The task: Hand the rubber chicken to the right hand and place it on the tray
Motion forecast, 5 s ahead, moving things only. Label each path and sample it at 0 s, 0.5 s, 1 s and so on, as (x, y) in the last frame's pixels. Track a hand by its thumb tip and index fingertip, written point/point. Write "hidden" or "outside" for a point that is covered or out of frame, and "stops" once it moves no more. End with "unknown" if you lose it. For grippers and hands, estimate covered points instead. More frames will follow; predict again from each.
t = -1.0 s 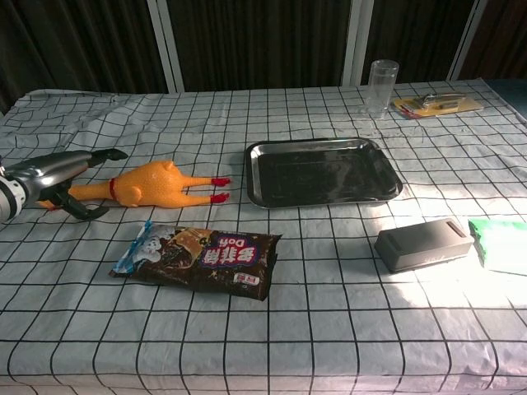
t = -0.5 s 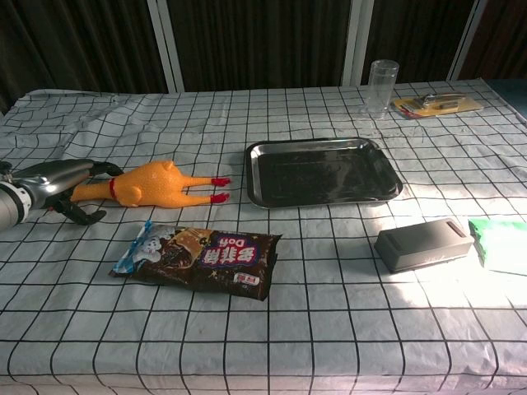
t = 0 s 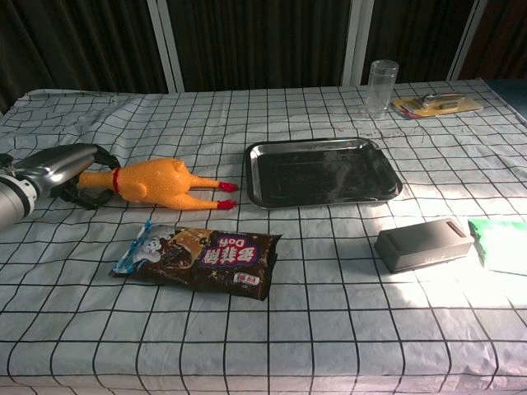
orange rubber chicken: (149, 184) (159, 153) (172, 150) (194, 156) (198, 156) (201, 151) (200, 163) (200, 164) (198, 155) (199, 162) (203, 162)
left robot hand: (110, 192)/(119, 168) (115, 169)/(120, 141) (128, 170)/(133, 140) (147, 176)/(152, 145) (153, 179)/(158, 146) (159, 183)/(162, 148) (154, 190)/(160, 155) (156, 191)/(160, 156) (154, 184)/(154, 151) (151, 187)/(157, 155) (153, 189)/(161, 153)
right robot hand: outside outside (450, 96)/(441, 7) (250, 164)/(226, 86) (213, 185)/(197, 122) (209, 165)/(201, 109) (213, 185)/(187, 98) (212, 191)/(187, 109) (207, 167)/(199, 111) (215, 183)/(193, 123) (219, 193)/(195, 112)

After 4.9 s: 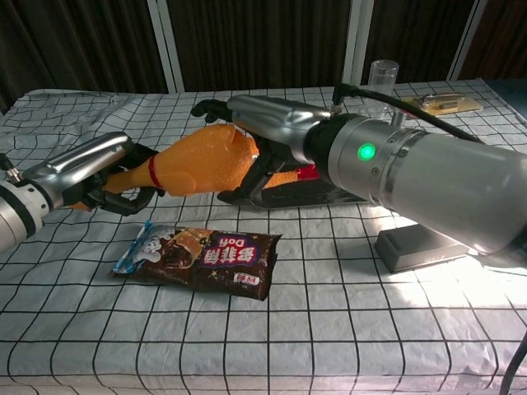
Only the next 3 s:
orange rubber chicken: (202, 164) (207, 156) (225, 141) (317, 94) (346, 113) (330, 134) (326, 146)
left robot hand: (153, 188)/(160, 156) (152, 191)/(166, 139) (140, 183)/(158, 113) (58, 180)/(75, 114) (44, 193)/(59, 131) (41, 194)/(56, 133) (38, 195)/(53, 134)
right robot hand: (219, 196)/(193, 113) (220, 181)/(202, 110) (235, 160)/(223, 98) (326, 115)/(331, 51) (352, 131)/(352, 83) (341, 153)/(335, 99) (347, 173)/(335, 112)

